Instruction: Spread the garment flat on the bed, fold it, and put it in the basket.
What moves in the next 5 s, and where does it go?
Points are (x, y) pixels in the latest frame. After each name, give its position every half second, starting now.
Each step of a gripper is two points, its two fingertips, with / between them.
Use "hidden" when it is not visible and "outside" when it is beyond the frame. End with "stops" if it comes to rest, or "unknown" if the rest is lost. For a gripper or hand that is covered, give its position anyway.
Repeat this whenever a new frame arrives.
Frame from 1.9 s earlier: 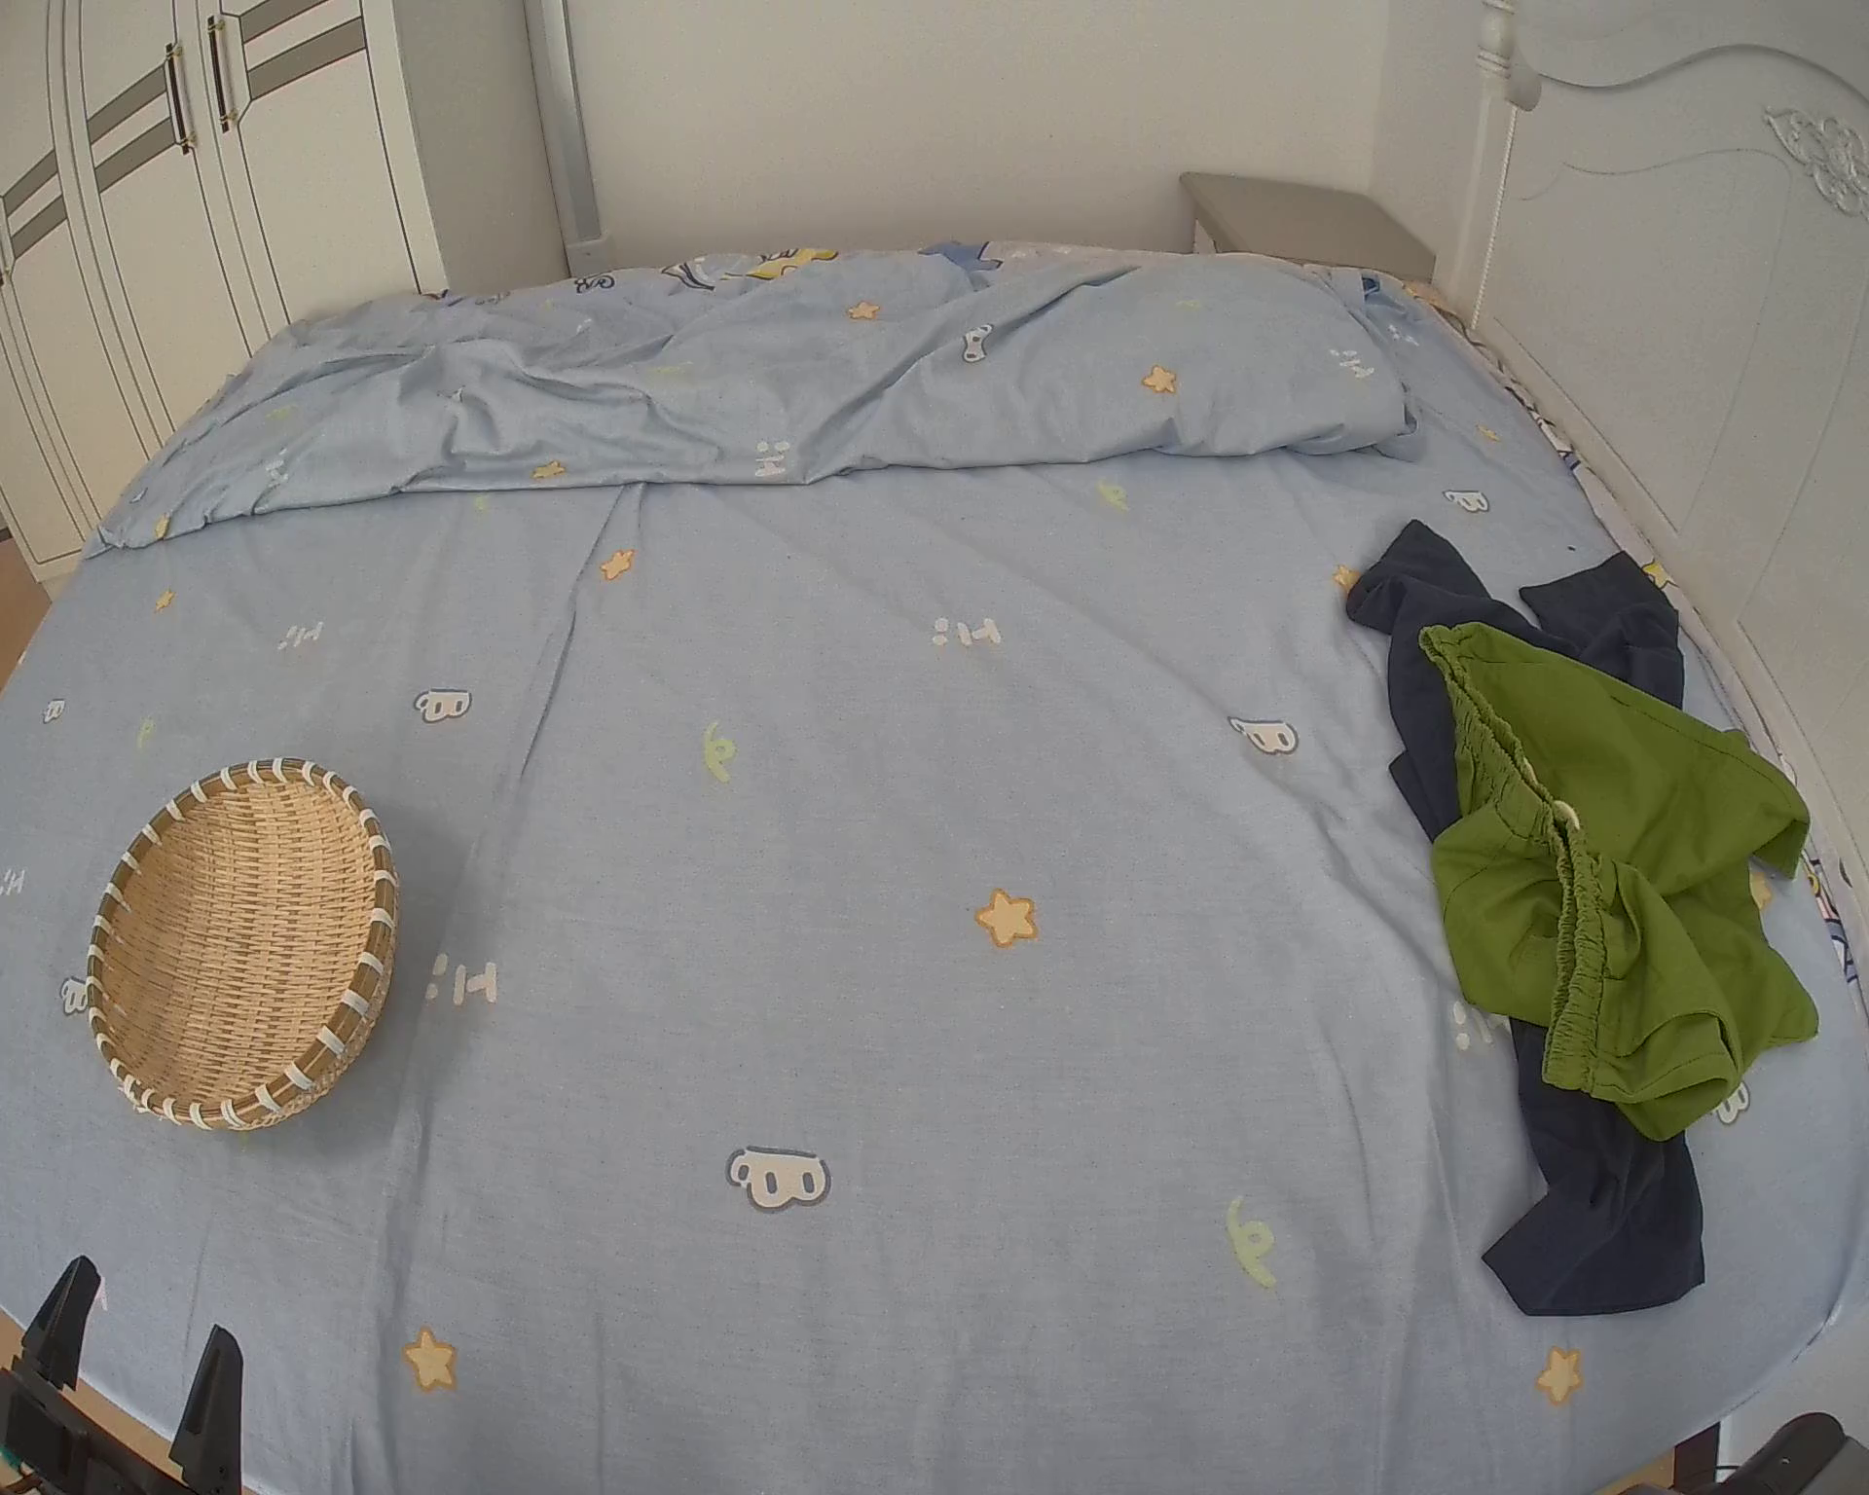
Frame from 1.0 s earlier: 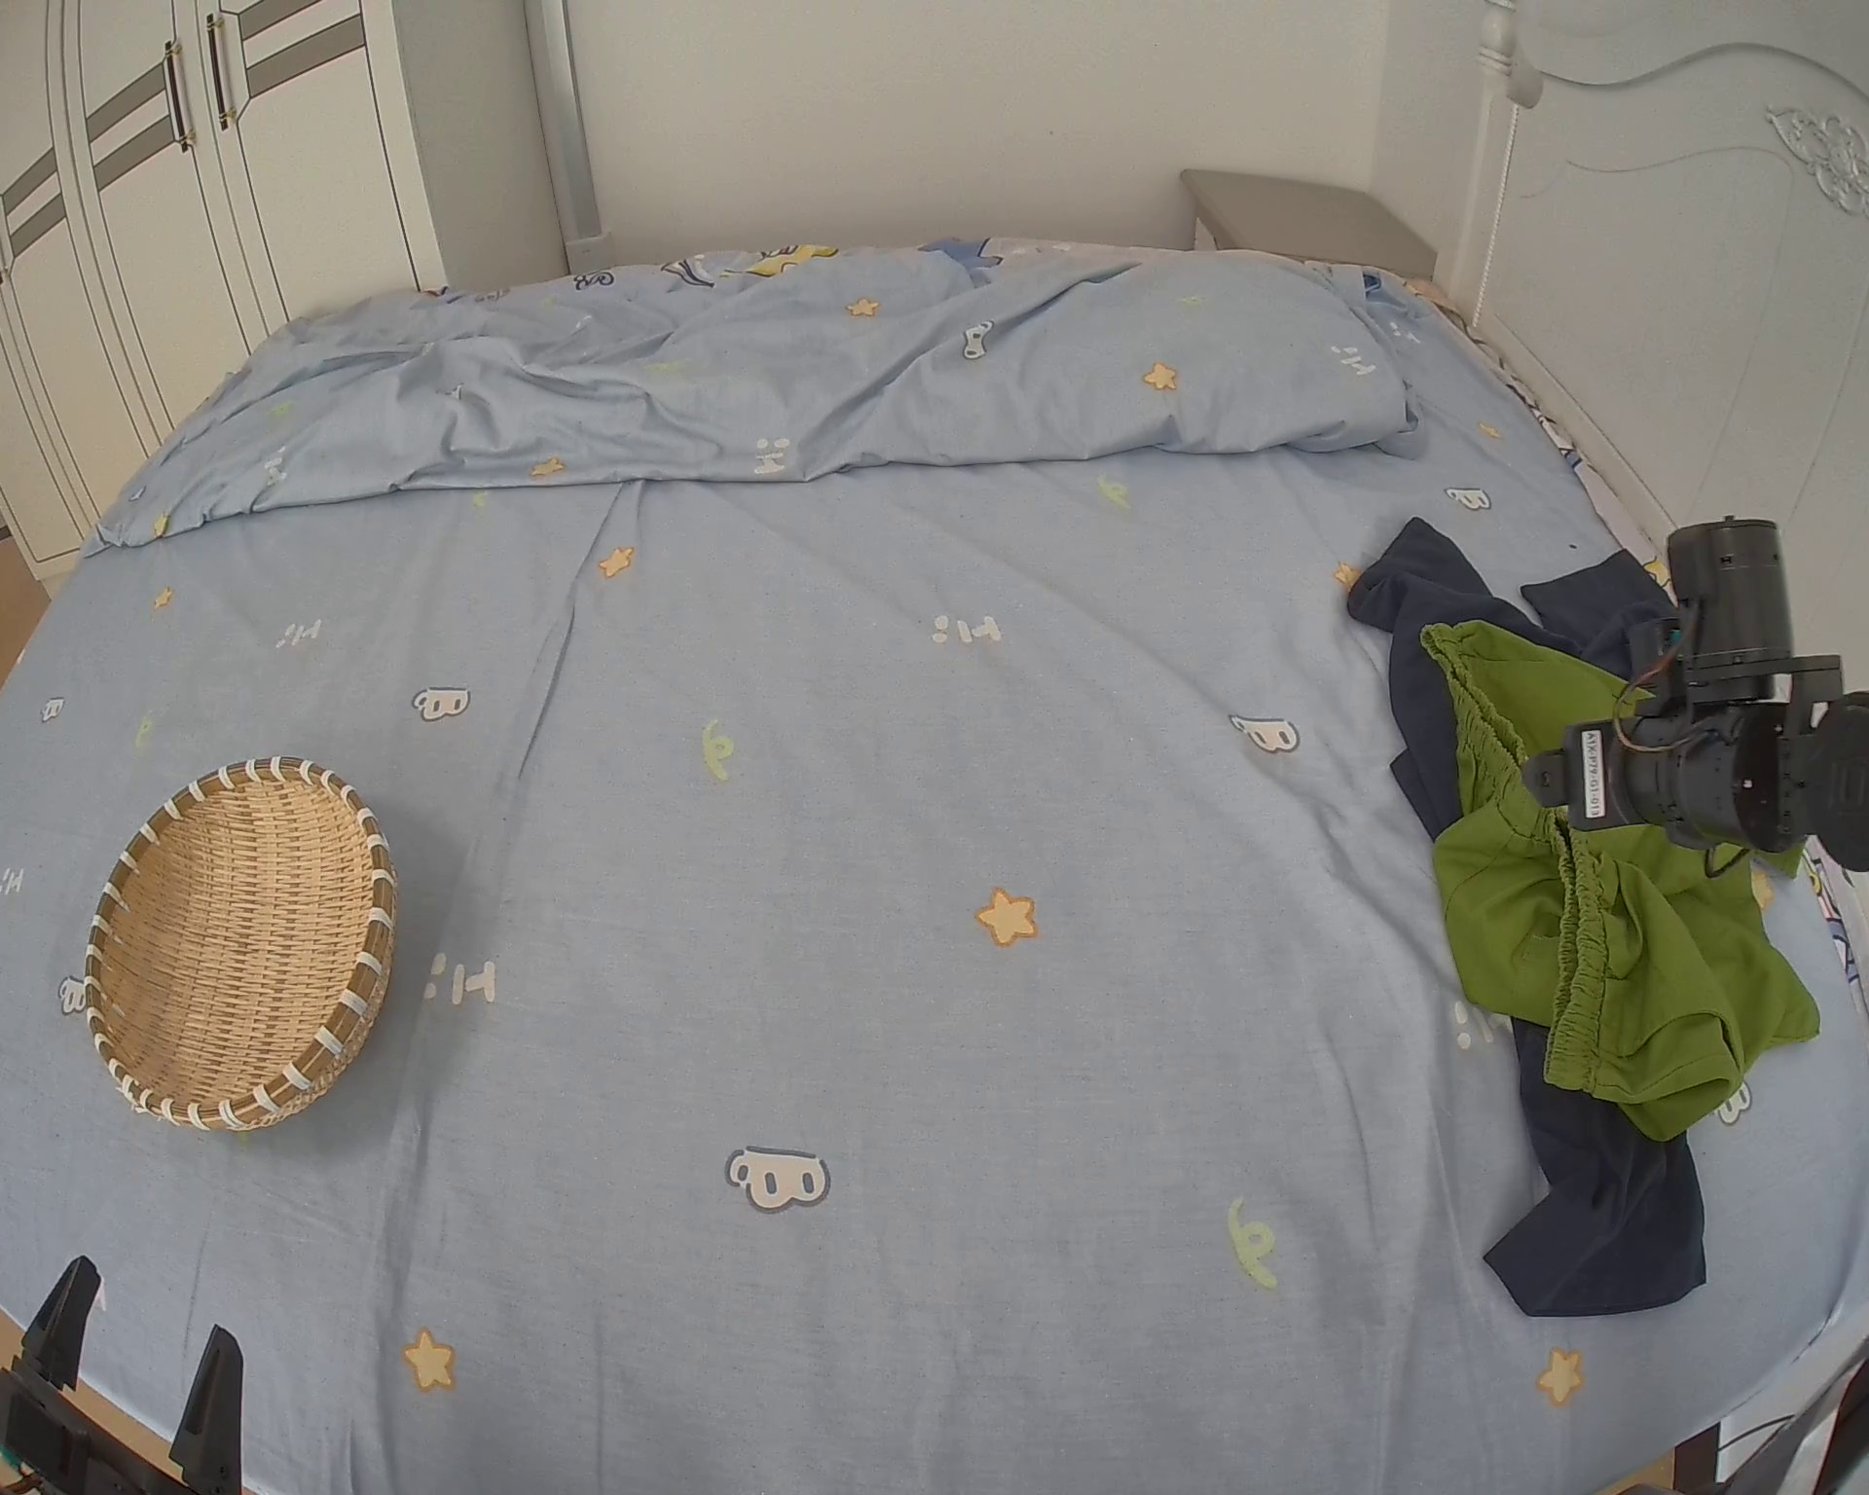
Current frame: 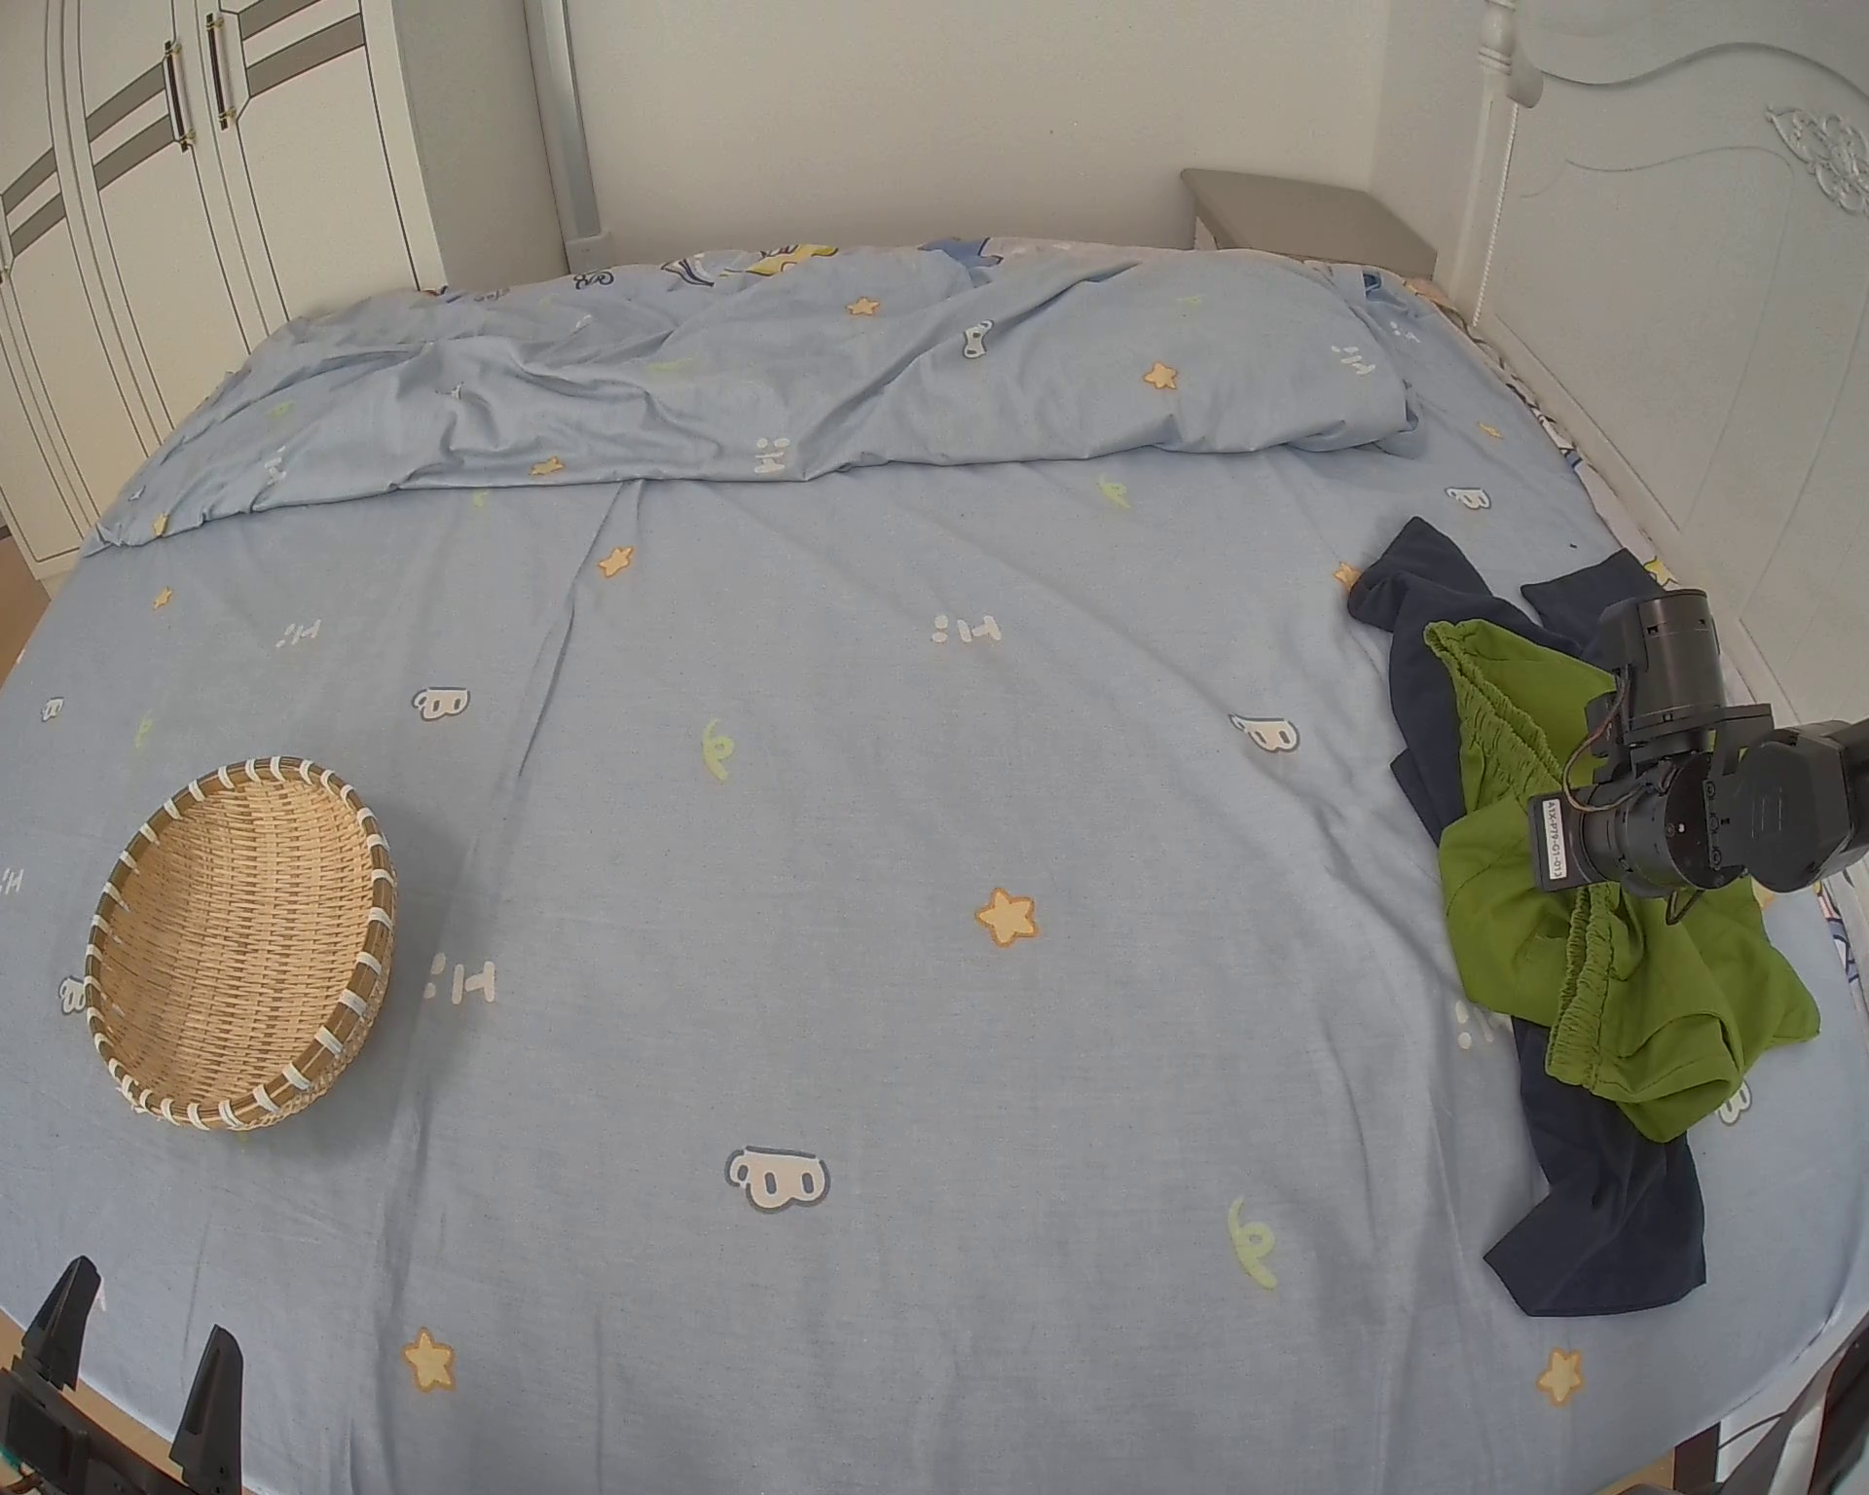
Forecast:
green drawstring shorts: (1615, 870) (1619, 874) (1602, 897) (1470, 939) (1283, 993) (1106, 1051) (999, 1082) stops
robot's left gripper: (84, 1252)/(215, 1325) (84, 1252)/(215, 1325) (84, 1252)/(215, 1325) (84, 1252)/(215, 1325) (84, 1252)/(215, 1325) (84, 1252)/(215, 1325) (84, 1252)/(215, 1325) (84, 1252)/(216, 1325) (83, 1250)/(213, 1324) (83, 1163)/(124, 1251) (399, 1212)/(459, 1234)
robot's right gripper: (1554, 835)/(1572, 831) (1566, 843)/(1580, 840) (1486, 769)/(1501, 772) (1263, 720)/(1282, 726) (860, 628)/(886, 635) (624, 767)/(651, 770) (527, 847)/(744, 857) (763, 967)/(959, 969) (1027, 1098)/(1182, 1095) (1189, 1157)/(1311, 1160) (1267, 1156)/(1376, 1171)

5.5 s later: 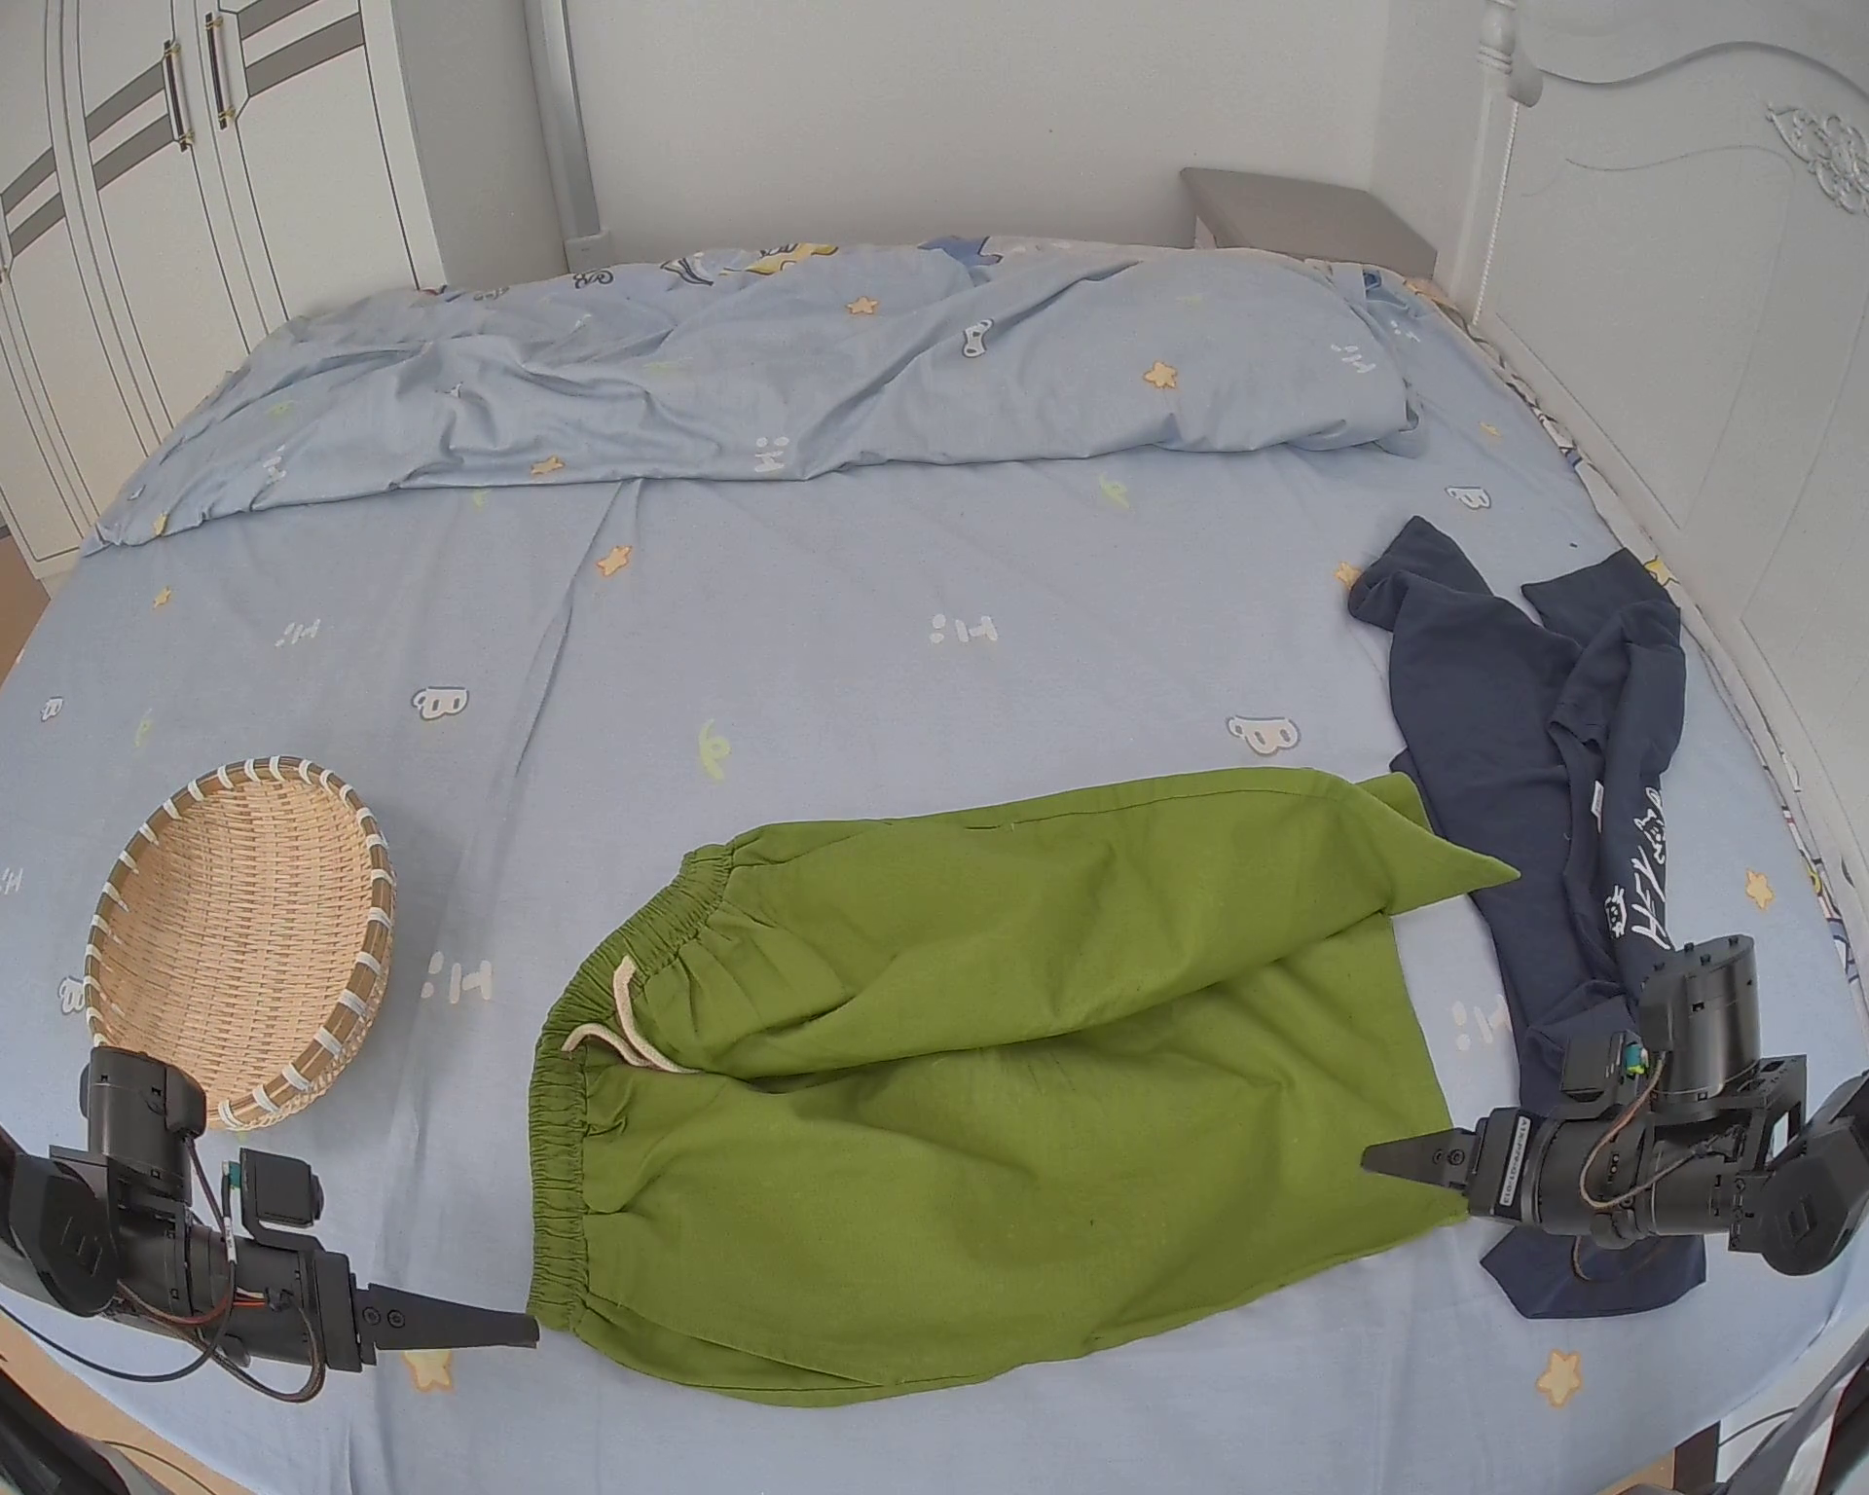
green drawstring shorts: (999, 1080) (999, 1080) (999, 1080) (999, 1080) (990, 1080) (975, 1083) (961, 1086) (958, 1086) (955, 1089) (947, 1136) (941, 1180)
robot's left gripper: (482, 1312)/(521, 1318) (509, 1325)/(545, 1312) (539, 1311)/(577, 1282) (561, 1283)/(600, 1251) (574, 1268)/(578, 1265) (498, 1258)/(501, 1254) (486, 1260)/(490, 1257) (485, 1259)/(489, 1255) (481, 1255)/(484, 1251) (456, 1282)/(459, 1277) (440, 1315)/(444, 1310)
robot's right gripper: (1355, 1162)/(1452, 1185) (1386, 1118)/(1479, 1145) (1393, 1100)/(1484, 1128) (1396, 1094)/(1487, 1123) (1396, 1103)/(1483, 1132) (1367, 1184)/(1452, 1207) (1328, 1245)/(1402, 1266) (1340, 1192)/(1399, 1226) (1372, 1215)/(1376, 1217) (1389, 1260)/(1393, 1261) (1388, 1345)/(1392, 1344)

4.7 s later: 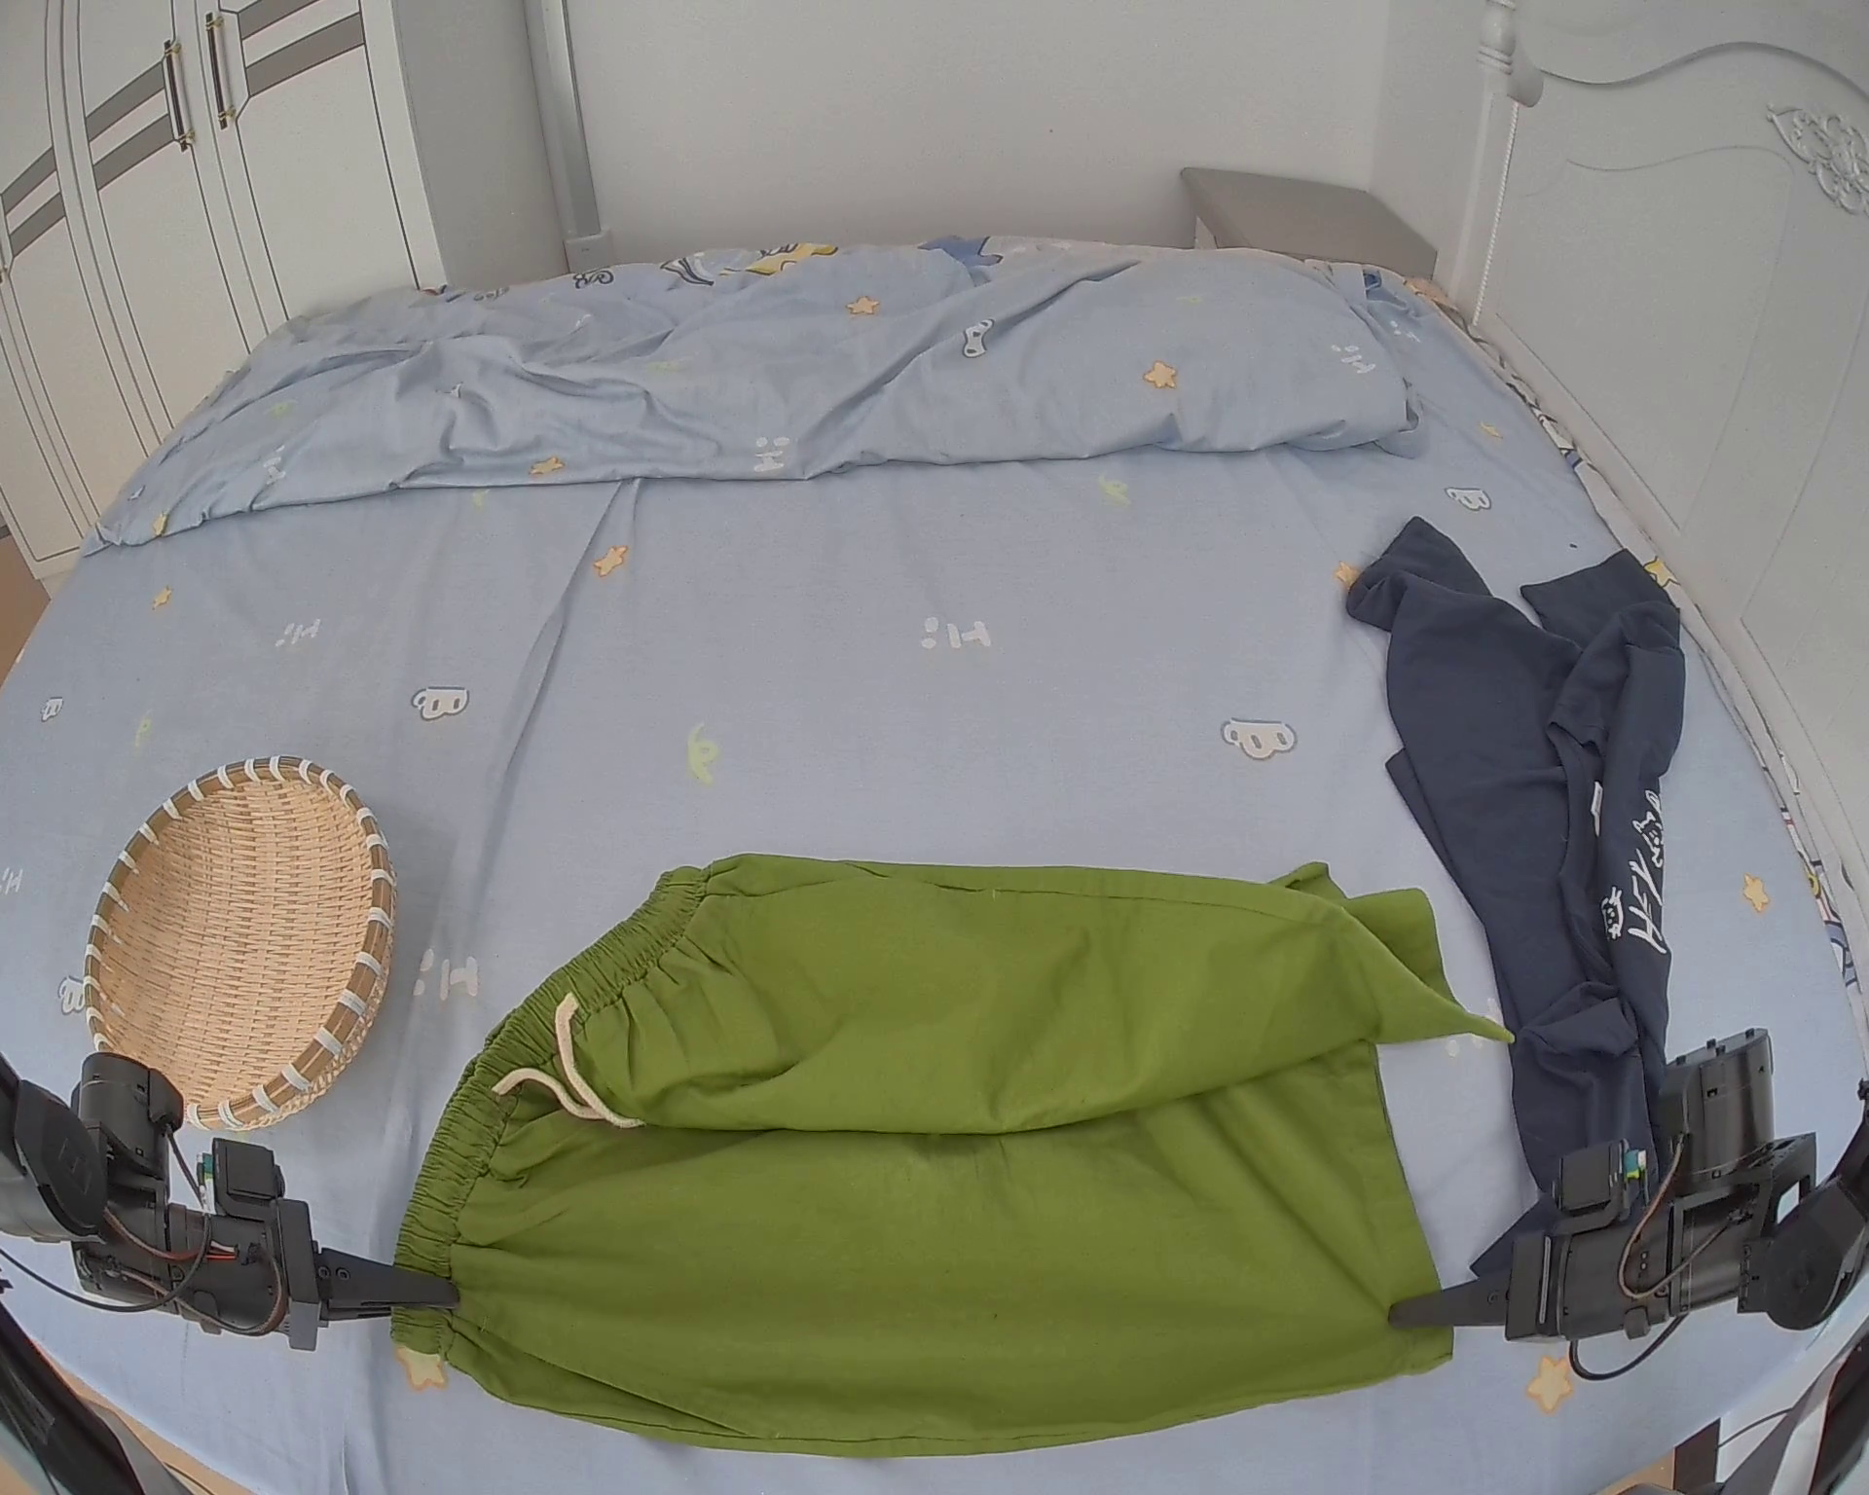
robot's left gripper: (441, 1286)/(444, 1281) (442, 1336)/(446, 1332) (426, 1349)/(462, 1314) (371, 1269)/(414, 1237) (362, 946)/(405, 885) (546, 840)/(607, 756) (624, 932)/(692, 858) (681, 954)/(721, 916) (639, 891)/(647, 883) (600, 856)/(607, 848) (600, 855)/(607, 846)
robot's right gripper: (1386, 1313)/(1391, 1314) (1386, 1356)/(1391, 1356) (1357, 1367)/(1414, 1359) (1409, 1282)/(1471, 1270) (1478, 1070)/(1532, 1058) (1450, 900)/(1507, 902) (1408, 935)/(1469, 932) (1400, 946)/(1462, 940) (1406, 940)/(1467, 937) (1424, 960)/(1491, 959) (1404, 947)/(1474, 942)

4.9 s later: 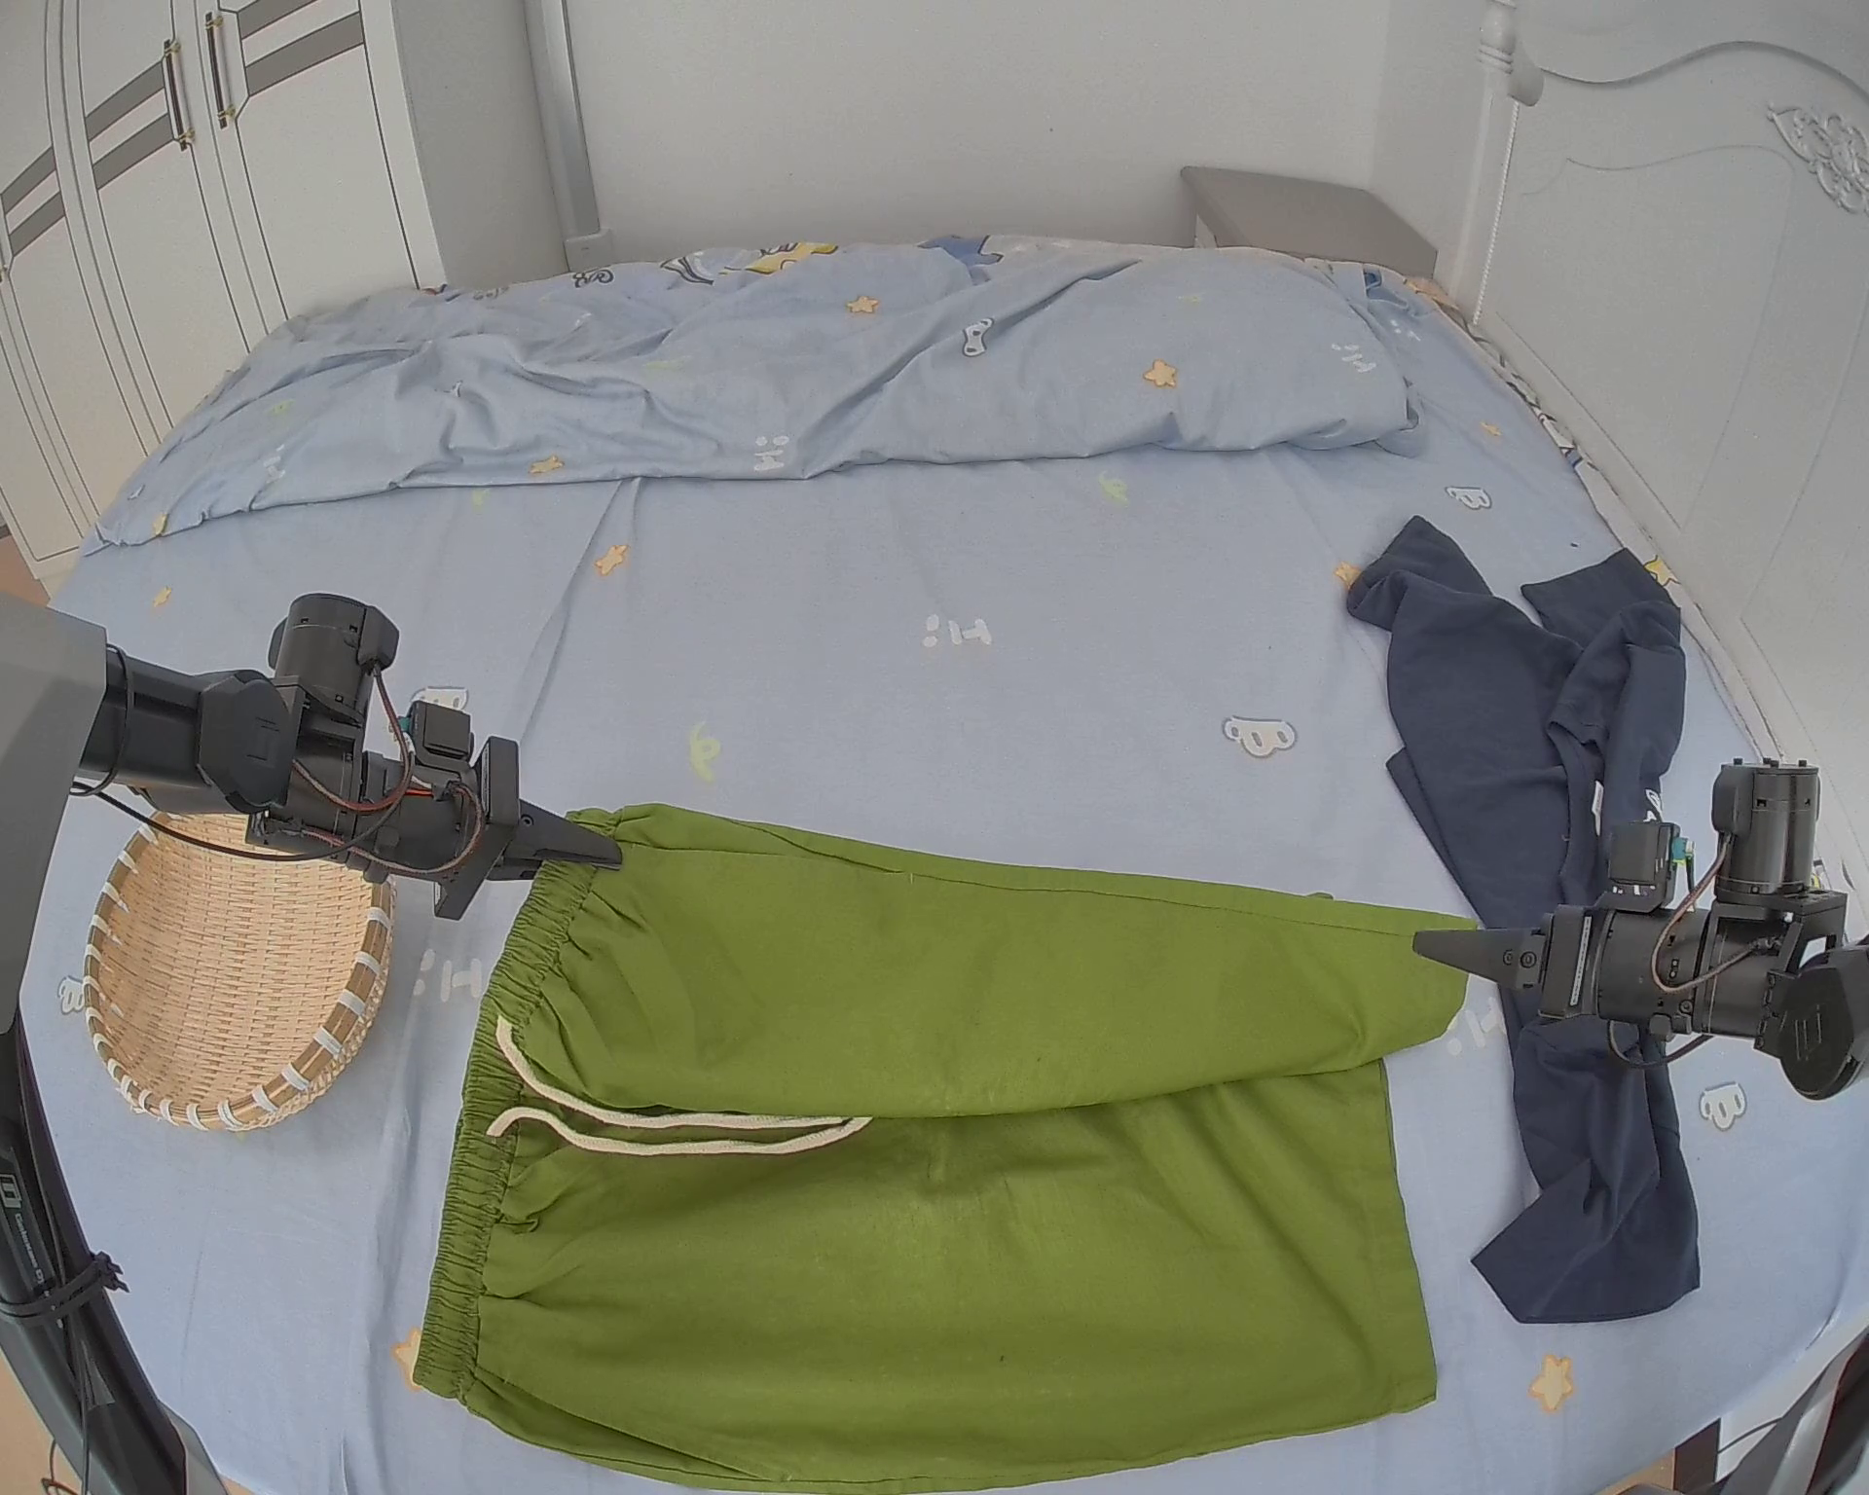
green drawstring shorts: (926, 1159) (926, 1159) (926, 1153) (935, 1126) (944, 1096) (948, 1068) (956, 1072) (945, 1061) (939, 1032) stops
robot's left gripper: (599, 854)/(606, 845) (600, 854)/(608, 845) (594, 852)/(601, 844) (582, 843)/(590, 834) (560, 823)/(567, 815) (521, 791)/(527, 783) (521, 794)/(527, 786) (517, 768)/(524, 761) (505, 707)/(511, 702) stops
robot's right gripper: (1408, 946)/(1477, 940) (1383, 947)/(1444, 942) (1417, 936)/(1423, 936) (1425, 852)/(1430, 851) (1445, 747)/(1452, 746) (1420, 696)/(1426, 697) (1474, 780)/(1479, 779) (1420, 689)/(1426, 690) (1322, 589)/(1329, 591) (1290, 578)/(1297, 580) (1269, 612)/(1277, 614)

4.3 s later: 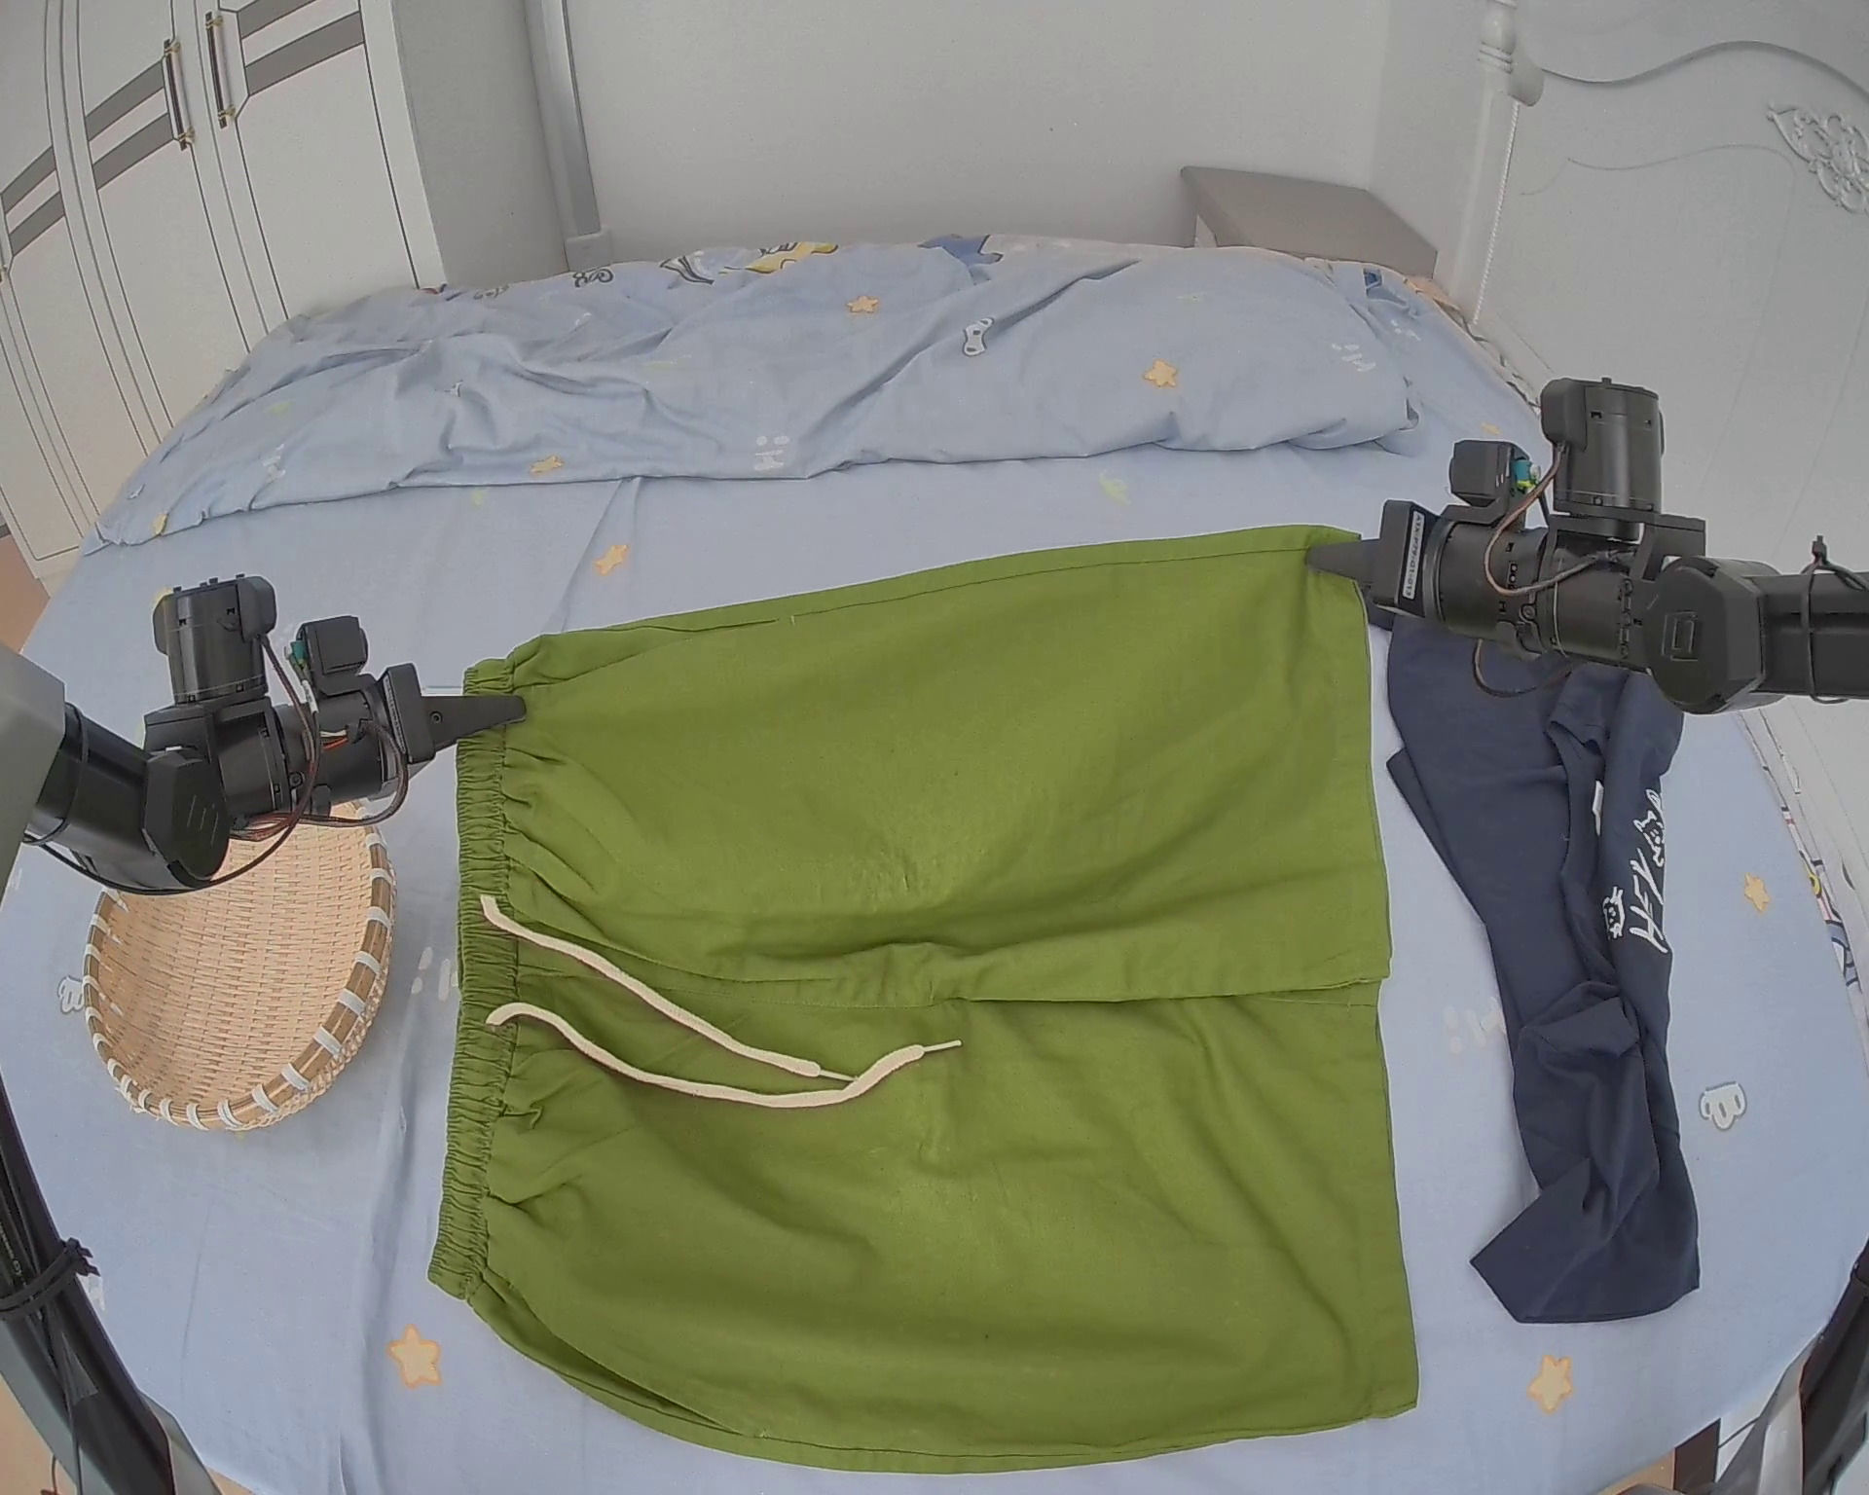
green drawstring shorts: (937, 1007) (935, 1018) (934, 1029) (932, 1039) stops
robot's left gripper: (502, 704)/(509, 699) (513, 699)/(519, 695) (522, 707)/(530, 702) (492, 717)/(558, 680) (445, 730)/(521, 681) (436, 1003)/(494, 940) (452, 1255)/(506, 1236) (452, 1260)/(502, 1232) (458, 1228)/(506, 1198) (469, 1215)/(473, 1212) (441, 1254)/(446, 1252)
robot's right gripper: (1304, 562)/(1311, 564) (1278, 592)/(1285, 593) (1252, 633)/(1275, 638) (1223, 627)/(1315, 651) (1276, 662)/(1370, 695) (1363, 946)/(1455, 968) (1420, 1119)/(1504, 1120) (1427, 1115)/(1511, 1116) (1428, 1112)/(1512, 1112) (1428, 1120)/(1512, 1120) (1388, 1325)/(1478, 1299)

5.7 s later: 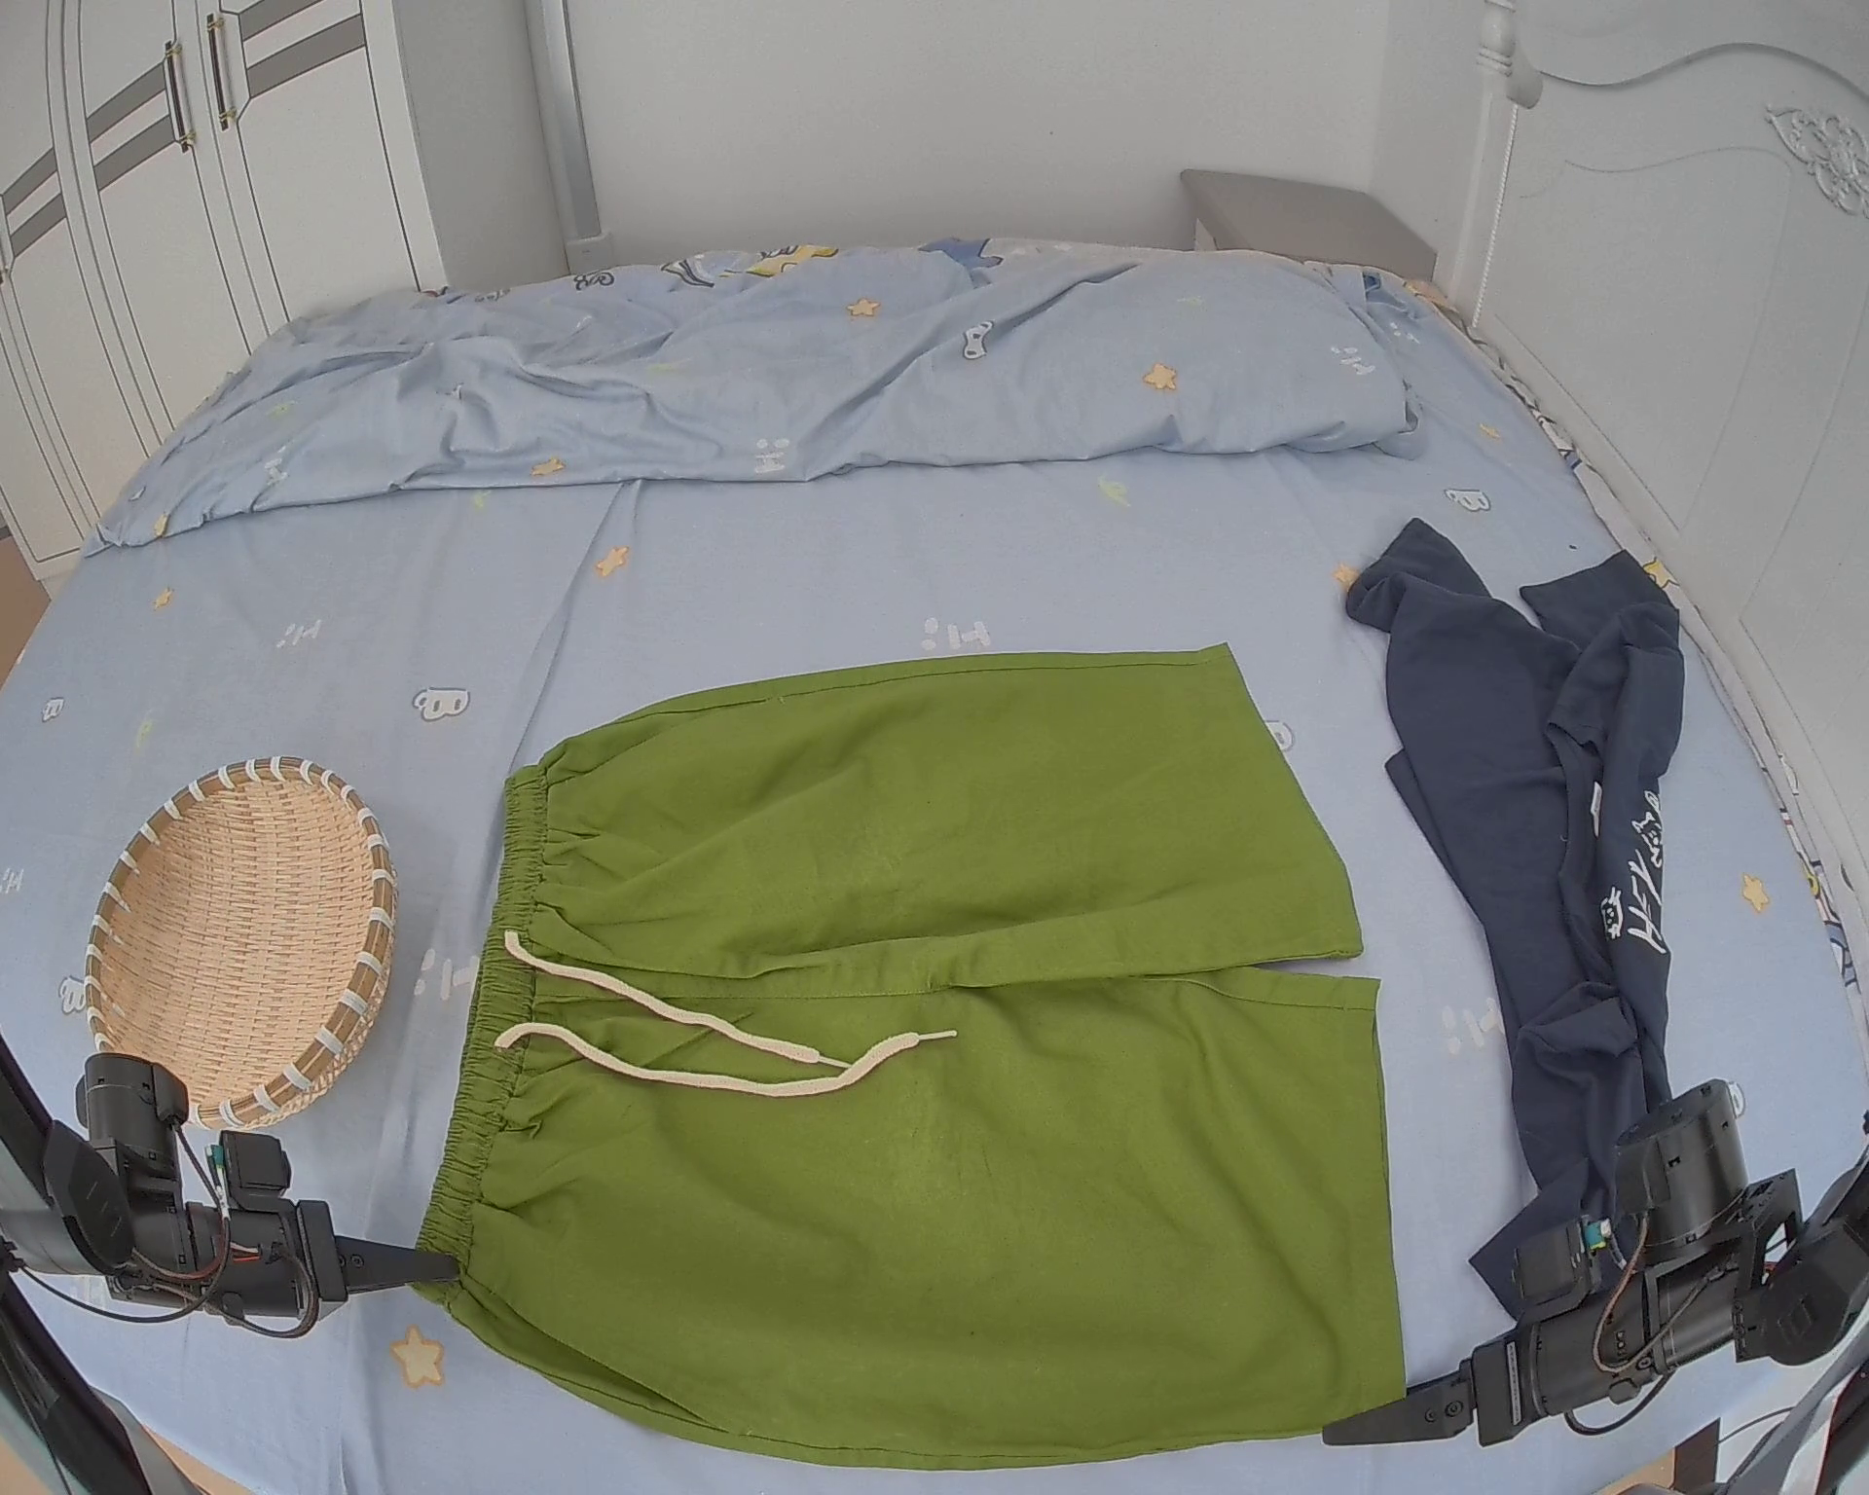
green drawstring shorts: (923, 1054) (920, 1054) (920, 1057) (919, 1067) (918, 1077) (917, 1086) (924, 991) (930, 895) (935, 861) (922, 847) (917, 838)
robot's left gripper: (439, 1258)/(444, 1256) (434, 1250)/(439, 1248) (432, 1248)/(437, 1245) (435, 1268)/(439, 1265) (418, 1335)/(422, 1332) (394, 1301)/(398, 1293) (317, 1073)/(321, 1062) (358, 916)/(363, 903) (417, 840)/(422, 828) (407, 819)/(412, 807) (419, 811)/(424, 799)
robot's right gripper: (1319, 1437)/(1399, 1397) (1282, 1417)/(1361, 1380) (1323, 1416)/(1328, 1414) (1351, 1453)/(1356, 1451) (1385, 1473)/(1390, 1470) (1397, 1354)/(1402, 1353) (1429, 926)/(1434, 929) (1391, 659)/(1397, 666) (1340, 637)/(1346, 643) (1315, 616)/(1320, 621) (1296, 620)/(1300, 624)

